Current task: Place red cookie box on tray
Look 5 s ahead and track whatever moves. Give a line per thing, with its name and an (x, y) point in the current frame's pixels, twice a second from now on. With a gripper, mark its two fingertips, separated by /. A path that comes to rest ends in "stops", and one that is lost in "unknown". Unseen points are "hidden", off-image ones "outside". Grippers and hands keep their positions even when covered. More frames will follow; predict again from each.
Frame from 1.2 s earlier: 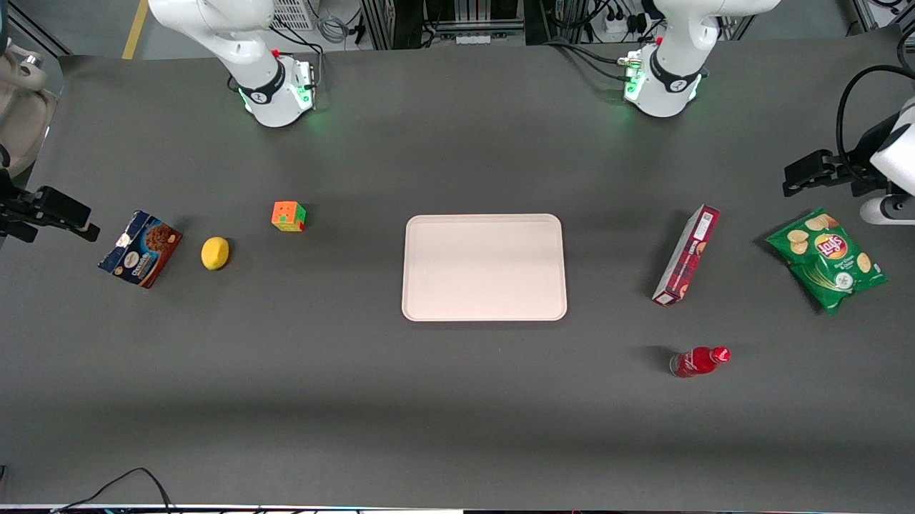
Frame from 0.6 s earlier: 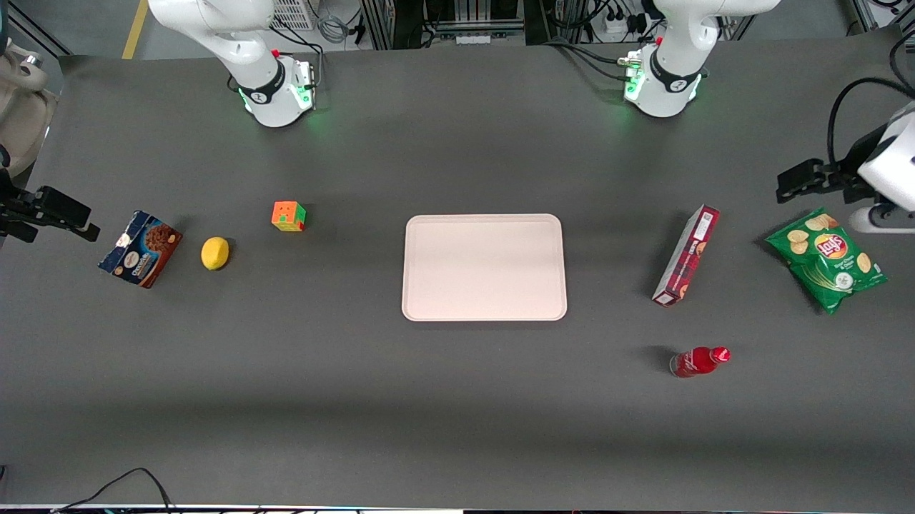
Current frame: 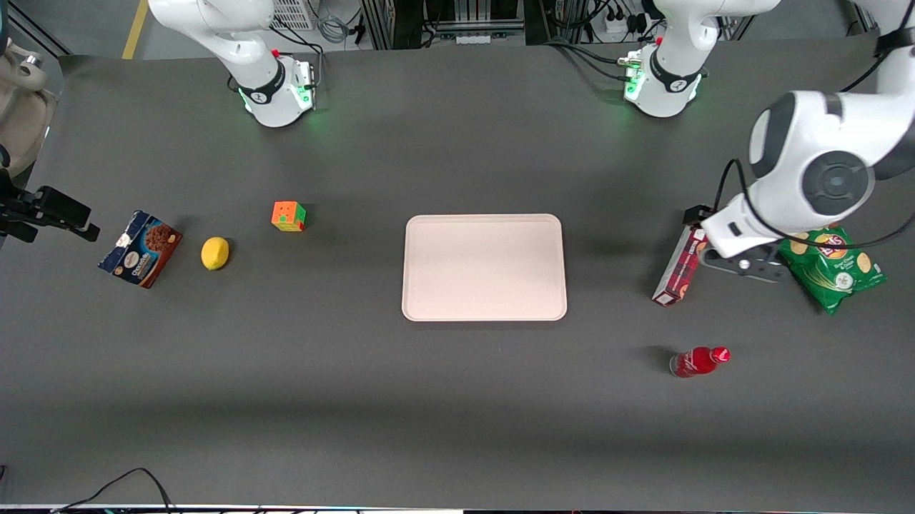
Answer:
red cookie box: (686, 256) (686, 256) (686, 256) (686, 256) (686, 257) (678, 247) (639, 229) (572, 230) (537, 247) (533, 257) (537, 262)
gripper: (697, 225)/(744, 235) (682, 240)/(720, 261) (676, 240)/(711, 260) (671, 246)/(704, 264) (678, 256)/(690, 262) (677, 252)/(691, 257) (638, 233)/(654, 236) (539, 229)/(554, 230) (527, 252)/(540, 253) (525, 260)/(538, 260) (527, 264)/(545, 264)

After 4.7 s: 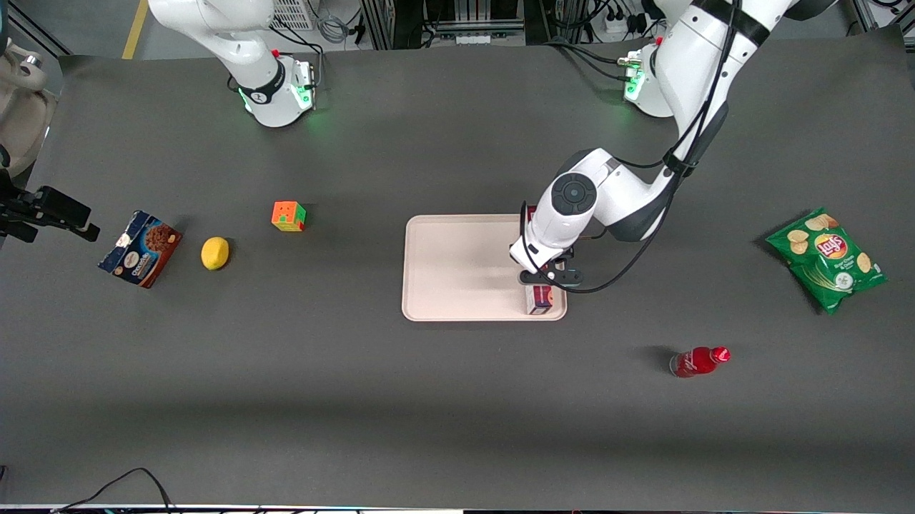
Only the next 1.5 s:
gripper: (529, 263)/(542, 263) (520, 264)/(551, 264) (546, 283)/(586, 282) (660, 278)/(705, 281)

